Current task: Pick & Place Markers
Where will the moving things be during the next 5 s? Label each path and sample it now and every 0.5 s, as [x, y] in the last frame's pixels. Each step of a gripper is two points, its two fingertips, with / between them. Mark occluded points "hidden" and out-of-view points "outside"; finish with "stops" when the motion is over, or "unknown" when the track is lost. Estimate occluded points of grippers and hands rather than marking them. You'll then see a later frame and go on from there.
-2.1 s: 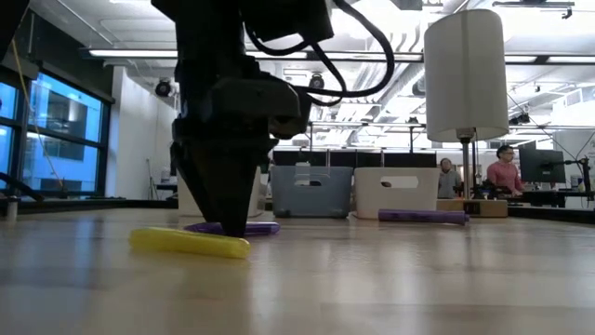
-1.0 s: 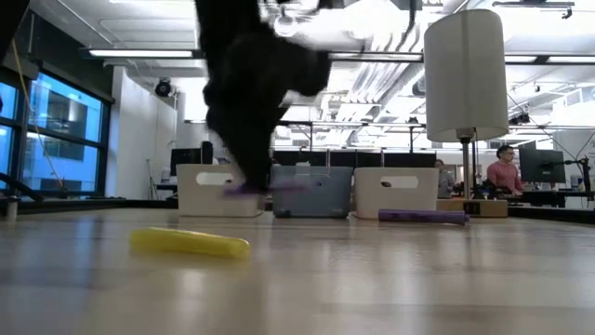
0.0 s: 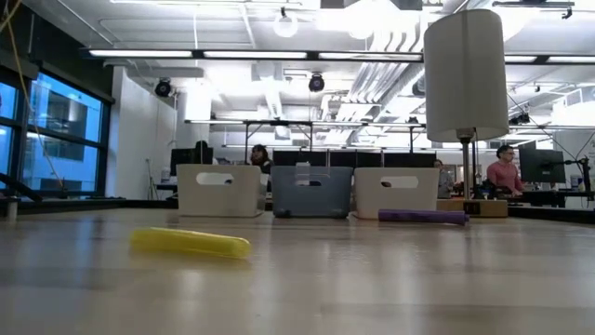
purple highlighter: hidden hidden hidden hidden hidden hidden hidden [407, 32] [404, 84] [400, 112] [403, 135]
robot's left gripper: outside outside outside outside outside outside outside [321, 48]/[335, 36] [339, 81]/[350, 66] [333, 60]/[336, 42] [335, 43]/[333, 22]
robot's right gripper: outside outside outside outside outside outside outside [410, 7]/[411, 10] [395, 68]/[396, 70] [400, 115]/[401, 116] [398, 138]/[402, 140]

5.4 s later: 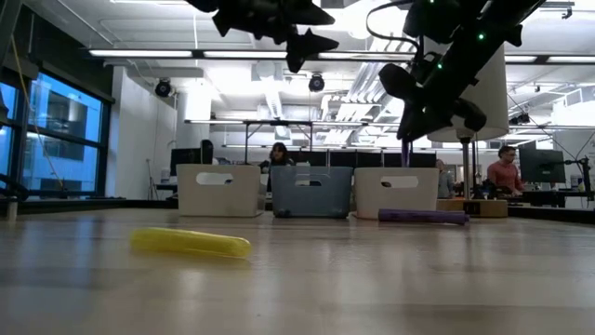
thick purple marker: [423, 217] [423, 217] [423, 217] [423, 217] [423, 217] [423, 217] [423, 217] [423, 217] [429, 217] [447, 219] hidden
robot's left gripper: [333, 44]/[331, 23] [319, 58]/[316, 37] [320, 67]/[323, 45] [346, 26]/outside [351, 1]/outside outside outside outside outside outside outside
robot's right gripper: [397, 139]/[404, 141] [389, 132]/[407, 139] [384, 76]/[394, 93] [446, 110]/[450, 123] [467, 177]/[467, 176] [455, 208]/[463, 205] [443, 215]/[453, 212] [446, 231]/[454, 227] [456, 234]/[459, 233] [509, 229]/[510, 230] [521, 131]/[521, 136]

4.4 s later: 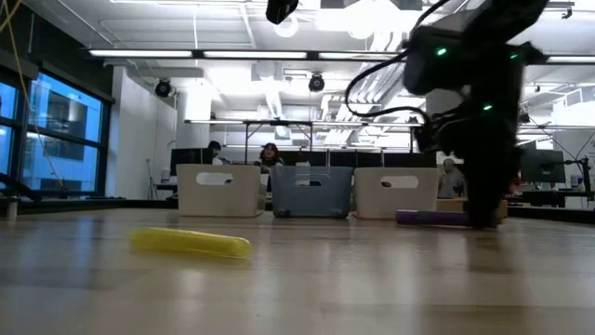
thick purple marker: [447, 219] hidden hidden hidden hidden hidden hidden [331, 1] [330, 14] [277, 64] [230, 105]
robot's left gripper: outside outside outside outside outside outside outside outside outside [280, 61]/[285, 58] [239, 103]/[244, 101]
robot's right gripper: [486, 234]/[488, 234] [525, 158]/[524, 162] [486, 2]/[483, 12] outside outside outside outside outside outside/[457, 26] [444, 22]/[446, 47] [425, 43]/[432, 64]

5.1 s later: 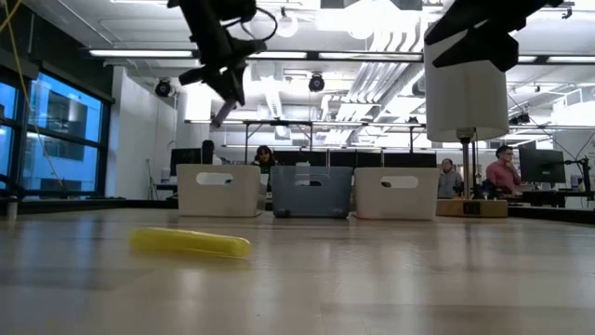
thick purple marker: [225, 110] [215, 146] [215, 165] hidden hidden hidden hidden hidden hidden hidden hidden
robot's left gripper: [235, 105]/[240, 103] [226, 142]/[230, 142] [224, 155]/[233, 155] [224, 153]/[234, 153] [240, 107]/[247, 104] [241, 66]/[245, 58] [219, 32]/[219, 18] [174, 73]/[163, 57] [151, 101]/[108, 81] [141, 131]/[79, 118] [170, 129]/[103, 119]
robot's right gripper: [424, 44]/[431, 64] [418, 45]/[427, 65] [419, 44]/[427, 65] [420, 44]/[428, 65] [425, 46]/[431, 68] [439, 41]/[439, 67] [449, 39]/[445, 66] [453, 37]/[447, 65] [467, 41]/[459, 77] [508, 34]/[492, 84] [541, 45]/[516, 104]

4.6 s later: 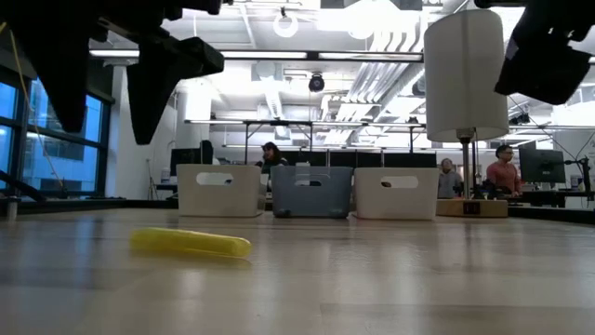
yellow highlighter: [190, 243] [190, 243] [190, 243] [190, 243] [189, 243] [189, 243] [188, 244] [215, 235] [276, 194] [348, 111] [409, 44]
robot's left gripper: [141, 137]/[79, 126] [171, 128]/[105, 117] [182, 186]/[119, 186] [191, 238]/[132, 252] [191, 243]/[152, 251] [193, 245]/[170, 251] [189, 247]/[181, 249] [196, 237]/[189, 239] [260, 196]/[257, 197] [338, 123]/[338, 121] [380, 73]/[381, 71]
robot's right gripper: [518, 33]/[500, 85] [549, 57]/[522, 116] [527, 58]/[506, 115] [522, 59]/[502, 115] [528, 58]/[507, 115] [535, 66]/[515, 122] [563, 70]/[534, 128] [566, 72]/[533, 129] outside outside [564, 3]/[529, 56]

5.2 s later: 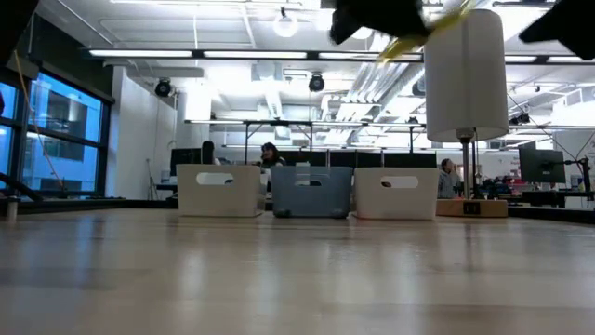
yellow highlighter: [426, 32] [462, 3] hidden hidden hidden hidden hidden [536, 4] [516, 9] [459, 40] [409, 75]
robot's left gripper: [408, 48]/[410, 44] outside outside outside outside outside [320, 18]/outside [277, 26]/[289, 14] [239, 37]/[247, 20] [194, 53]/[197, 33] [176, 63]/[173, 40]
robot's right gripper: outside/[528, 37] outside outside outside outside outside outside outside outside [430, 22]/[430, 25] [399, 59]/[401, 61]

